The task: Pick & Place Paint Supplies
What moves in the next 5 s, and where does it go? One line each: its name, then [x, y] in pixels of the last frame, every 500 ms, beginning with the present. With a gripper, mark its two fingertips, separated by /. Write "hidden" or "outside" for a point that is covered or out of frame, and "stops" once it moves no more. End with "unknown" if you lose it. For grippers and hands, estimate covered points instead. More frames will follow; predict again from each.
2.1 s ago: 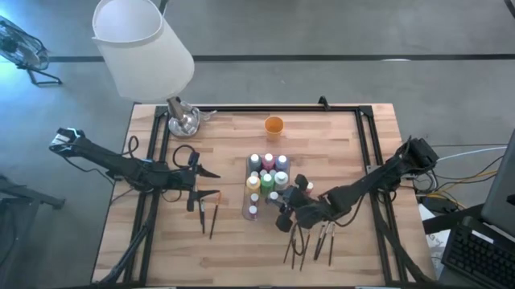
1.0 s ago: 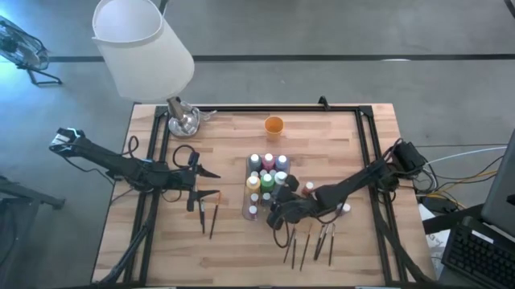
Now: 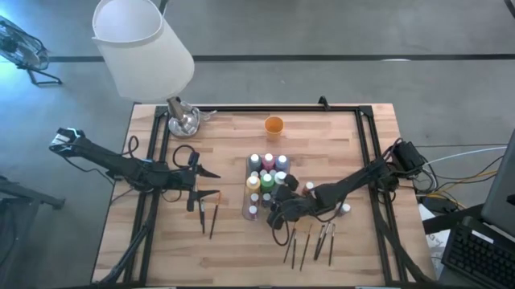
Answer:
robot's right gripper: [263, 200]/[266, 194] [262, 201]/[265, 194] [262, 202]/[266, 193] [268, 202]/[271, 194] [297, 211]/[298, 202] [313, 199]/[315, 192] [313, 187]/[316, 183] [309, 186]/[313, 179] [307, 190]/[310, 182] stops

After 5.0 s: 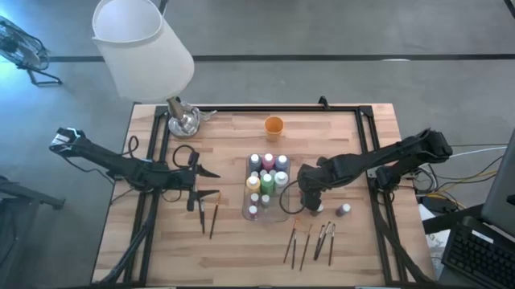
small red paint bottle: hidden hidden hidden hidden hidden [299, 200] [287, 205] [276, 210] hidden hidden hidden
robot's right gripper: [306, 191]/[309, 183] [304, 191]/[308, 184] [303, 190]/[307, 182] [304, 188]/[306, 184] [301, 192]/[303, 187] [301, 200]/[302, 195] [289, 207]/[291, 201] [274, 207]/[276, 200] [269, 209]/[272, 203] [266, 213]/[269, 207] [263, 215]/[266, 209]

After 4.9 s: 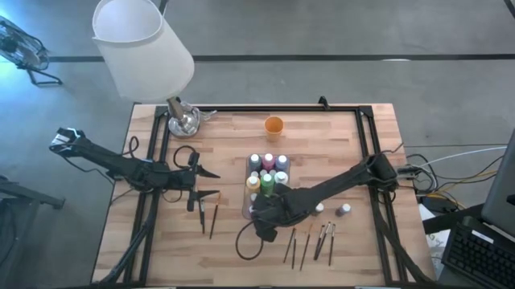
robot's right gripper: [264, 215]/[267, 209] [263, 215]/[265, 208] [264, 217]/[268, 208] [265, 217]/[269, 207] [288, 209]/[292, 200] [313, 208]/[319, 198] [317, 211]/[324, 200] [319, 213]/[326, 202] [317, 213]/[324, 202] [315, 212]/[321, 202] [315, 210]/[318, 204]

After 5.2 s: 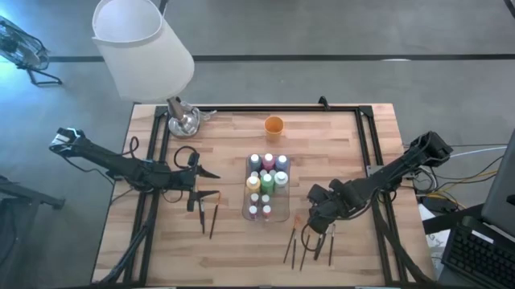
small brown paint bottle: hidden hidden hidden hidden hidden hidden [305, 215] [296, 210] [286, 205] hidden hidden
robot's right gripper: [315, 211]/[318, 206] [315, 214]/[320, 206] [316, 212]/[319, 207] [316, 212]/[319, 207] [316, 212]/[319, 207] [317, 213]/[319, 208] [308, 216]/[310, 211] [300, 210]/[302, 204] [289, 206]/[291, 199] [283, 204]/[284, 197] [279, 202]/[281, 197]

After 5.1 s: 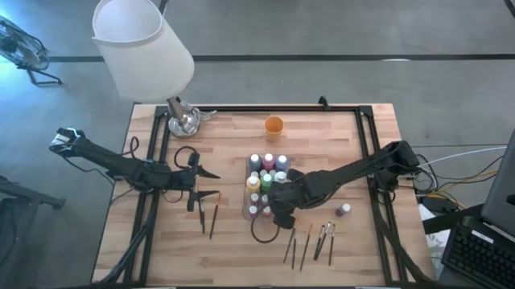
robot's right gripper: [279, 203]/[280, 197] [276, 202]/[278, 196] [277, 205]/[279, 199] [277, 205]/[279, 197] [277, 204]/[280, 196] [285, 205]/[288, 196] [306, 209]/[308, 202] [327, 220]/[328, 216] [344, 218]/[346, 215] [349, 215]/[353, 209] [349, 214]/[355, 207]

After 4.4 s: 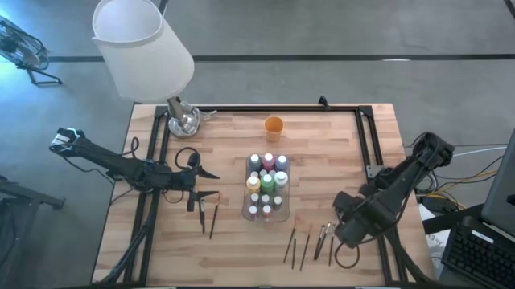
small purple paint bottle: hidden hidden [343, 210] [343, 210] [343, 210] hidden hidden [323, 210] [314, 210] [301, 210] [289, 210]
robot's right gripper: [348, 216]/[351, 211] [349, 214]/[354, 208] [348, 213]/[355, 206] [344, 214]/[352, 205] [342, 210]/[350, 202] [344, 208]/[348, 204] [340, 212]/[344, 208] [329, 210]/[331, 206] [310, 212]/[312, 206] [295, 209]/[297, 203] [290, 211]/[292, 204]

